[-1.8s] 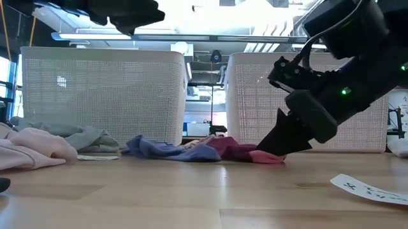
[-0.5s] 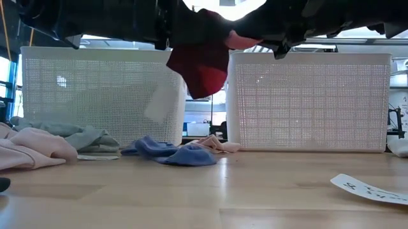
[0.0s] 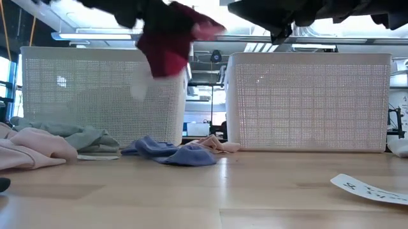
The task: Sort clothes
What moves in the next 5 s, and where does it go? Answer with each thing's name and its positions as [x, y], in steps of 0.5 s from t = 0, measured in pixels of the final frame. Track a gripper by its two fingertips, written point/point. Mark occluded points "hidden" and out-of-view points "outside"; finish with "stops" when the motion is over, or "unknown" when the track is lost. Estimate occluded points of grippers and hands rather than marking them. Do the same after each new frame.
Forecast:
maroon and pink sock: [173, 39] [133, 10] hidden hidden hidden hidden hidden hidden hidden hidden hidden
white sock: [400, 148] [400, 148] [400, 148] [400, 148] [400, 148] [400, 148] [400, 148] [400, 148] [384, 140] [357, 129] [331, 117]
robot's left gripper: [192, 26]/[192, 26] outside [116, 70]/[117, 70] [120, 45]/[127, 43] outside outside [169, 0]/outside [176, 18]/[172, 12] stops
robot's right gripper: outside/[229, 9] [227, 2]/[225, 15] [223, 10]/[222, 22] [221, 12]/[221, 24] [235, 21]/[235, 31] outside outside outside outside outside [355, 107]/[355, 107]

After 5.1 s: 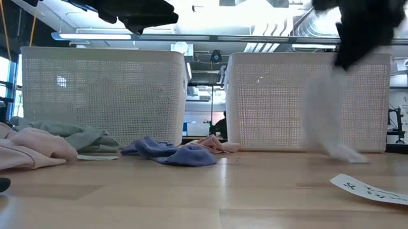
bright pink sock: hidden hidden hidden hidden hidden hidden hidden hidden hidden [318, 27] [317, 90]
bright pink sock: hidden hidden hidden hidden hidden hidden hidden [404, 101] [355, 69] [300, 56] [298, 114]
robot's right gripper: [331, 77]/[331, 77] outside [283, 9]/[283, 9] [284, 36]/[290, 31] outside outside outside outside [351, 19]/[351, 20] outside [298, 85]/[298, 85]

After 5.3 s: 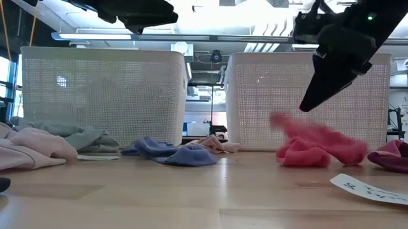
bright pink sock: [324, 139] [318, 147] [309, 125] [277, 29] [279, 38] hidden hidden hidden hidden hidden hidden
bright pink sock: [303, 153] [303, 153] [303, 153] [303, 153] [303, 153] [303, 153] [303, 153] [301, 147] [280, 102] [267, 26] hidden
robot's right gripper: [303, 109]/[304, 110] [344, 136]/[335, 135] [338, 145]/[337, 144] outside [285, 38]/[286, 36] [281, 41]/[286, 37] [304, 53]/[298, 51] [300, 145]/[296, 146] [284, 110]/[283, 110] outside [275, 31]/[277, 31]

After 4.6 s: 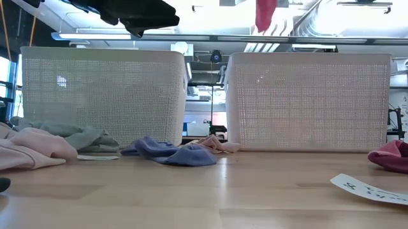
maroon and pink sock: [394, 157] [394, 157] [394, 158] [381, 155] [313, 127] [244, 98] [192, 67] [163, 30] [133, 47] hidden hidden
robot's left gripper: [178, 22]/[175, 16] [178, 22]/[175, 16] [178, 22]/[175, 16] [180, 17]/[177, 11] [195, 6]/[193, 2] [216, 41]/[218, 42] [216, 49]/[216, 50] outside [141, 42]/[143, 43] [131, 48]/[137, 46] [160, 15]/[159, 8]
robot's right gripper: outside [272, 25]/[274, 27] [354, 89]/[347, 92] [387, 178]/[383, 176] [245, 64]/[245, 64] [217, 37]/[217, 37] [214, 36]/[215, 37] [251, 16]/[257, 22] [252, 43]/[257, 46] [320, 69]/[313, 79] outside

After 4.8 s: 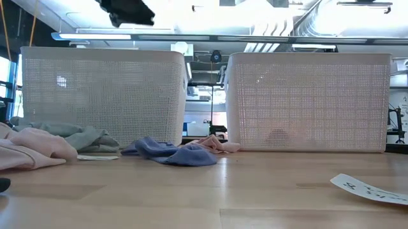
grey-beige sock: hidden hidden [350, 84] [296, 33] hidden hidden hidden hidden hidden hidden hidden
teal sock: hidden hidden hidden hidden hidden hidden hidden [385, 171] [293, 71] [281, 36] hidden
handwritten paper label: [371, 191] [367, 193] [365, 194] [365, 194] [365, 194] [365, 194] hidden [324, 177] [246, 47] [262, 37] hidden
robot's left gripper: [153, 25]/[154, 19] [170, 9]/[167, 3] outside outside [181, 14]/[178, 8] [188, 32]/[186, 27] [189, 36]/[188, 32] stops
robot's right gripper: outside outside [364, 45]/[364, 45] [310, 19]/[311, 19] [320, 28]/[330, 29] [279, 2]/[279, 15] outside outside [295, 49]/[295, 49] [286, 11]/[287, 11] [275, 24]/[281, 26]

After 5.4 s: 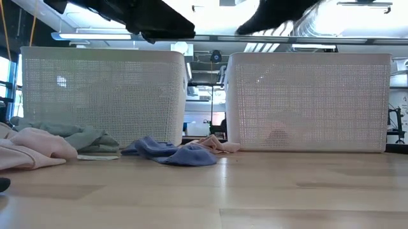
pale peach sock: [212, 145] [212, 146] [213, 147] [214, 147] [216, 145] [221, 142] [252, 6] [293, 50] hidden hidden hidden
robot's left gripper: [194, 35]/[193, 30] [173, 37]/[173, 37] [171, 38]/[171, 37] [170, 36]/[170, 35] [170, 37]/[170, 36] [169, 39]/[169, 39] [169, 39]/[169, 39] [169, 39]/[169, 39] [167, 47]/[167, 47] [151, 94]/[146, 97] [157, 145]/[159, 149]
robot's right gripper: [239, 33]/[237, 36] [210, 132]/[214, 128] [226, 139]/[227, 138] [244, 65]/[244, 65] [217, 143]/[222, 137] [227, 134]/[228, 133] outside [295, 43]/[296, 43] [283, 37]/[290, 38] [271, 31]/[269, 39] [253, 63]/[254, 69]

